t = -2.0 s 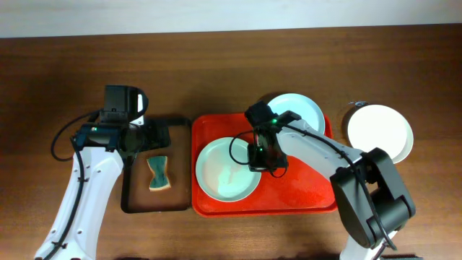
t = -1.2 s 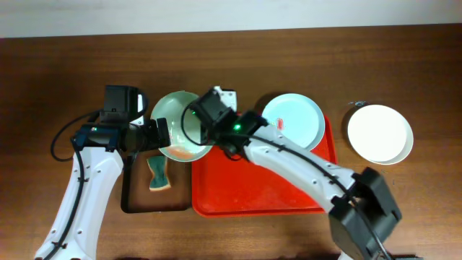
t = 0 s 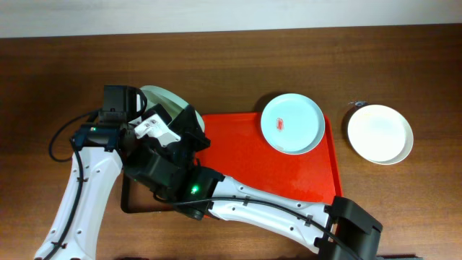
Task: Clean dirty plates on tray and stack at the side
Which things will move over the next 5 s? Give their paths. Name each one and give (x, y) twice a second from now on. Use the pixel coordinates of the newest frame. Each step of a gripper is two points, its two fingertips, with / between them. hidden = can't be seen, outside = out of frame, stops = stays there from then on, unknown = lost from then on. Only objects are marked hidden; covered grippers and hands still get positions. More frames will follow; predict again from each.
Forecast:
pale green plate: (170, 114) (274, 118) (372, 123) (380, 139) stops
light blue plate: (293, 123) (293, 123) (293, 123) (293, 123) (293, 123) (293, 123) (281, 135) (255, 162) stops
robot's right gripper: (189, 107)/(190, 107) (249, 110)/(249, 110) (401, 147)/(401, 147) (391, 155)/(408, 180) (392, 154)/(392, 154) (315, 117)/(335, 119) (316, 145)/(316, 145) (276, 166)/(286, 168) (268, 162)/(297, 165) (285, 165)/(286, 165) (286, 167)/(286, 167)

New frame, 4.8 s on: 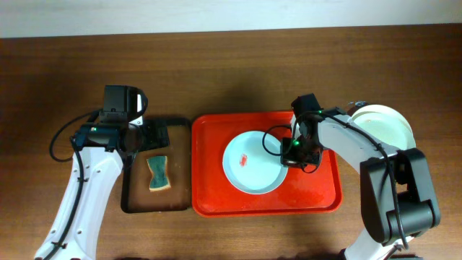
light blue plate: (255, 162) (256, 162) (254, 162) (253, 162) (253, 162) (253, 162) (253, 162) (251, 157) (250, 155) (246, 156) (238, 158)
green and yellow sponge: (159, 173) (159, 173) (159, 173) (159, 174) (160, 174) (160, 175) (160, 175) (160, 175) (160, 175) (157, 165) (187, 154)
robot's left gripper: (126, 140)/(163, 133) (138, 153)/(170, 146) (152, 177)/(165, 174) (159, 176)/(161, 175) (155, 175)/(166, 172) (157, 170)/(162, 169) (156, 172)/(164, 171) (156, 175)/(164, 173) (155, 174)/(166, 173) (159, 176)/(159, 176) (163, 144)/(163, 144)
robot's right gripper: (285, 165)/(286, 165) (286, 167)/(286, 167) (285, 166)/(285, 166) (282, 165)/(285, 166) (280, 164)/(286, 165) (280, 164)/(286, 165) (279, 164)/(287, 165) (280, 160)/(281, 160) (280, 158)/(280, 158) (277, 159)/(277, 159) (265, 161)/(265, 161)

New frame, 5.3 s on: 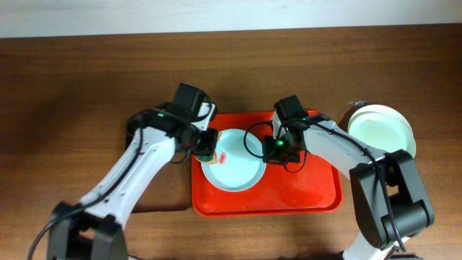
green and yellow sponge: (209, 147) (215, 150) (216, 150) (216, 150) (217, 151) (218, 152) (221, 150) (223, 149) (225, 150) (221, 158) (210, 154)
robot's left gripper: (208, 144)/(208, 144) (218, 149)/(218, 149) (218, 150)/(218, 150) (218, 150)/(218, 150) (217, 149)/(217, 149) (221, 151)/(221, 151) (220, 152)/(220, 152) (218, 145)/(218, 145) (224, 146)/(224, 146) (232, 160)/(232, 160) (218, 155)/(218, 155)
robot's right gripper: (264, 161)/(264, 161) (263, 161)/(269, 161) (275, 138)/(291, 142) (270, 150)/(273, 150) (265, 160)/(268, 161) (264, 161)/(266, 162) (265, 161)/(265, 161) (261, 160)/(261, 160) stops

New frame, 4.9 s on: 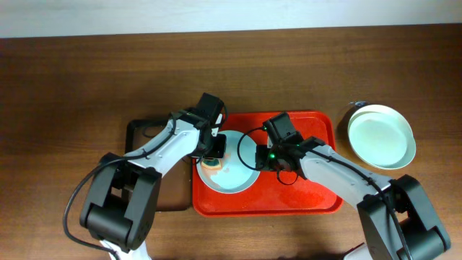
light blue plate: (229, 162) (229, 162) (228, 162) (228, 162) (228, 162) (223, 149) (213, 127) (185, 122) (164, 94) (217, 87) (312, 104)
green and yellow sponge: (213, 155) (196, 151) (180, 147) (162, 163) (160, 170) stops
robot's left gripper: (215, 154)/(215, 154) (225, 146)/(225, 146) (229, 154)/(229, 154) (161, 169)/(163, 169) (93, 148)/(126, 128) stops
robot's right gripper: (261, 161)/(261, 161) (261, 161)/(261, 161) (260, 161)/(260, 161) (260, 161)/(260, 161) (260, 161)/(260, 161) (258, 162)/(261, 162) (260, 130)/(260, 131) (224, 128)/(224, 128) (191, 91)/(191, 90) (174, 79)/(174, 79) (302, 98)/(303, 98)

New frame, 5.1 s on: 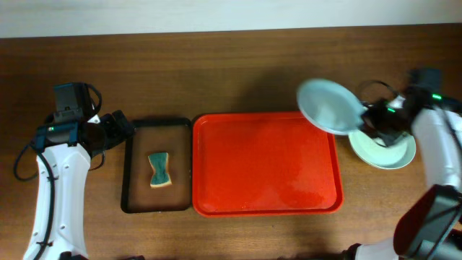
light blue plate: (331, 107) (386, 137) (381, 132) stops
robot's left gripper: (93, 148)/(126, 128) (93, 148)/(126, 128) (93, 148)/(126, 128) (93, 148)/(126, 128) (93, 148)/(126, 128) (93, 148)/(126, 128) (93, 148)/(126, 128) (93, 148)/(126, 128) (96, 138)/(133, 120) (71, 210)/(116, 198) (109, 164)/(143, 156)
robot's right gripper: (350, 120)/(350, 120) (402, 155)/(413, 177) (348, 165)/(374, 181) (295, 160)/(328, 161) (318, 147)/(358, 147) (348, 195)/(391, 184) (323, 153)/(359, 150) (318, 158)/(353, 156) stops

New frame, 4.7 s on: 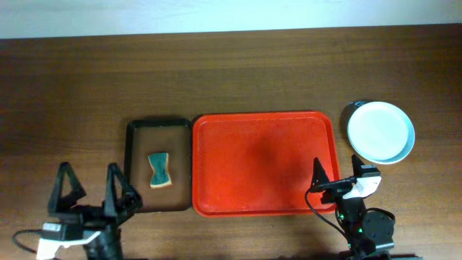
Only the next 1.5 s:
robot's left gripper: (60, 164)/(106, 163) (113, 167)/(150, 161) (119, 165)/(157, 163) (119, 165)/(157, 163)

